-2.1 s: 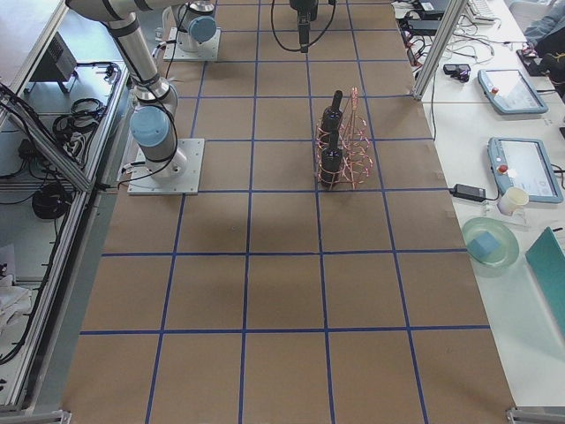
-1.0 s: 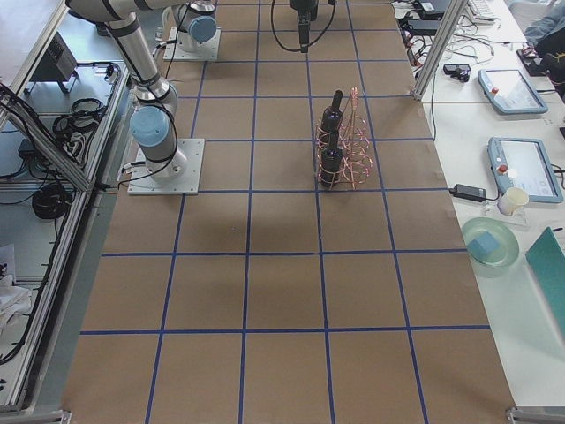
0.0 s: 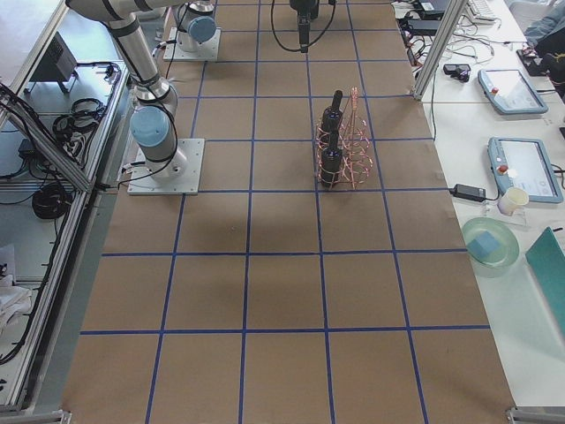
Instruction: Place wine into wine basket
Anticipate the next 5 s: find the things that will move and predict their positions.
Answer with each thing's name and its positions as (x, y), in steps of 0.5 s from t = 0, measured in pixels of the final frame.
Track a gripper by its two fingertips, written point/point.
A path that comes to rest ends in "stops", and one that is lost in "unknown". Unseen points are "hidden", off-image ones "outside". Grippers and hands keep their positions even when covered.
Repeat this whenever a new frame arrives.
dark wine bottle: (313, 4) (312, 12) (311, 21) (308, 29) (296, 39) (285, 48) (281, 52) (279, 54) (274, 55) stops
robot's left gripper: outside outside outside (305, 4)/(306, 8) (292, 18)/(292, 22) (286, 25)/(285, 29) (282, 29)/(282, 33) (281, 30)/(281, 34) (279, 32)/(279, 36) (280, 28)/(279, 36) outside/(295, 8)

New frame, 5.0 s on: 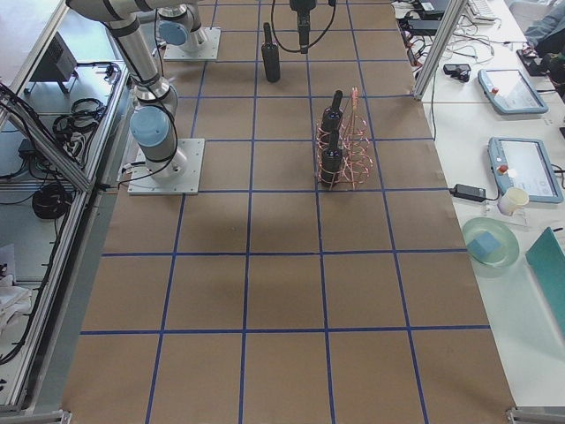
dark wine bottle: (270, 56) (271, 56) (272, 56) (272, 56) (273, 57) (273, 57) (273, 57) (273, 57) (273, 56) (274, 54) (283, 64)
robot's left gripper: outside/(297, 3) outside outside stops
robot's right gripper: (304, 36)/(304, 54) (306, 38)/(307, 57) (307, 37)/(308, 55) (300, 14)/(301, 29) (283, 11)/(282, 24) (279, 22)/(277, 34) (276, 26)/(274, 38) (274, 29)/(272, 40) (273, 33)/(272, 39) (273, 33)/(272, 38) (284, 35)/(284, 40)

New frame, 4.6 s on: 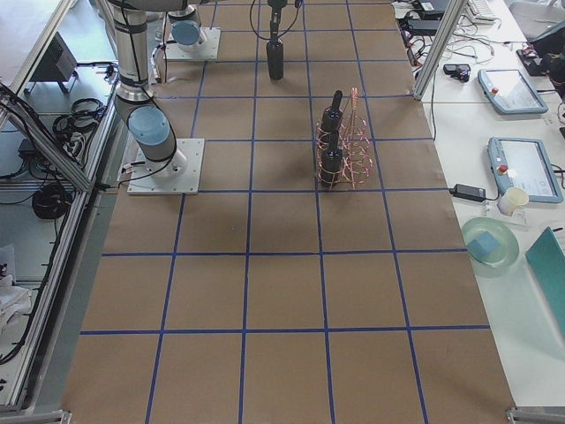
dark wine bottle: (275, 54) (286, 67) (297, 84) (311, 106) (335, 114) (335, 119) (335, 125) (334, 130) (332, 133) (330, 136) (329, 138)
robot's right gripper: (275, 32)/(274, 37) (287, 38)/(287, 44) (299, 65)/(300, 71) (315, 82)/(316, 88) (336, 89)/(338, 96) (339, 98)/(341, 104) (339, 102)/(340, 109) (339, 114)/(341, 121) (337, 103)/(340, 116) (315, 63)/(319, 82) (299, 54)/(300, 72)

